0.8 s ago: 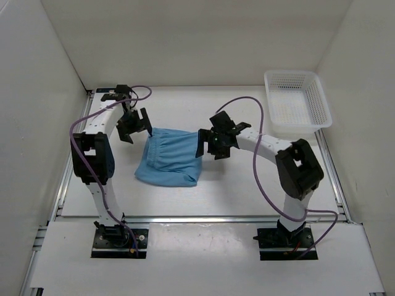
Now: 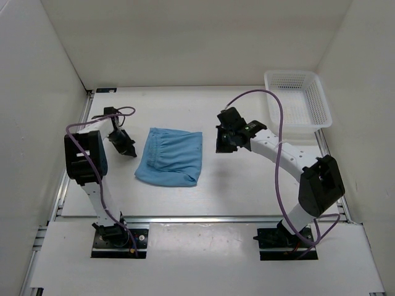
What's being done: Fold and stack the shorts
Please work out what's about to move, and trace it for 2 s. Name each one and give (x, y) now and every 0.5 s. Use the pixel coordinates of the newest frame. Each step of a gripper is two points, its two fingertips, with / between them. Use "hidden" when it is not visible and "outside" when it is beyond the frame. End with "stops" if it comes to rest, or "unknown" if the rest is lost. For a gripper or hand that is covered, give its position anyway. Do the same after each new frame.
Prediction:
robot's left gripper: (136, 156)/(136, 156) (135, 142)/(135, 142) (161, 146)/(161, 146) (151, 132)/(165, 128) (133, 112)/(153, 106)
robot's right gripper: (217, 151)/(217, 151) (214, 148)/(214, 148) (220, 150)/(221, 150) (227, 140)/(248, 143) (256, 134)/(280, 140)

